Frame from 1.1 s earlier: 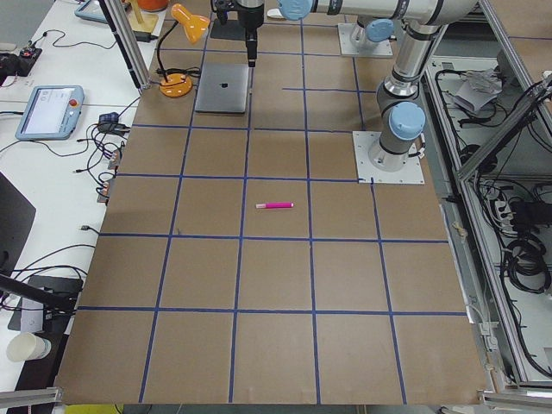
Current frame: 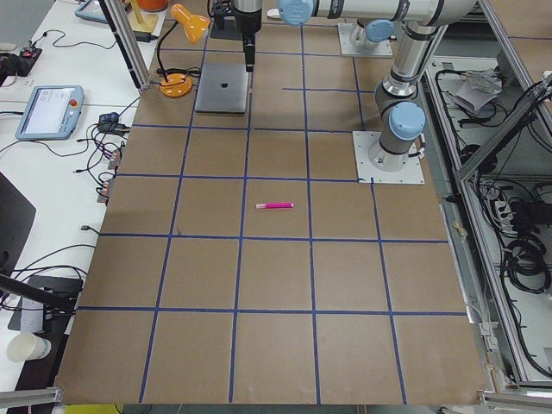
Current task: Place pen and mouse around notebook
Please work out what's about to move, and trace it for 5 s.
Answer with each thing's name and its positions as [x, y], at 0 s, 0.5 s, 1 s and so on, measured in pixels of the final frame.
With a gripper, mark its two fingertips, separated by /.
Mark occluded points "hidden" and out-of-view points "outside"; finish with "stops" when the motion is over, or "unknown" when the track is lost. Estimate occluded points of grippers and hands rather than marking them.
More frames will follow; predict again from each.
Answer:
pink pen: [274, 205] [274, 205] [274, 205] [274, 205] [274, 206] [274, 207] [268, 203] [261, 179] [253, 143] [259, 120] [269, 102]
white computer mouse: [277, 14] [277, 14] [277, 14] [277, 14] [277, 14] [277, 14] [263, 7] [248, 10] [232, 20] [230, 24] [233, 26]
right gripper: [249, 72]/[249, 68] [250, 138]/[252, 134] [259, 177]/[261, 171] [273, 202]/[274, 194] [278, 213]/[278, 206] [275, 211]/[275, 206] [270, 206]/[269, 201] [264, 181]/[260, 178] [256, 144]/[252, 142] [261, 120]/[257, 119] [272, 102]/[267, 101]
left gripper: outside outside outside [278, 14]/[278, 9] [278, 15]/[278, 9] [278, 18]/[278, 11] [264, 12]/[264, 5] [248, 15]/[248, 8] [232, 24]/[232, 17] stops

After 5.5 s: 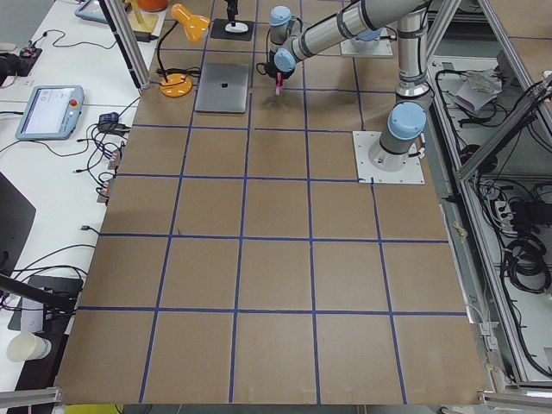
right gripper: [281, 85]/[277, 84] [283, 80]/[278, 80] [284, 75]/[278, 77] [277, 72]/[273, 72] [269, 69]/[267, 67] [261, 66]/[261, 62] stops

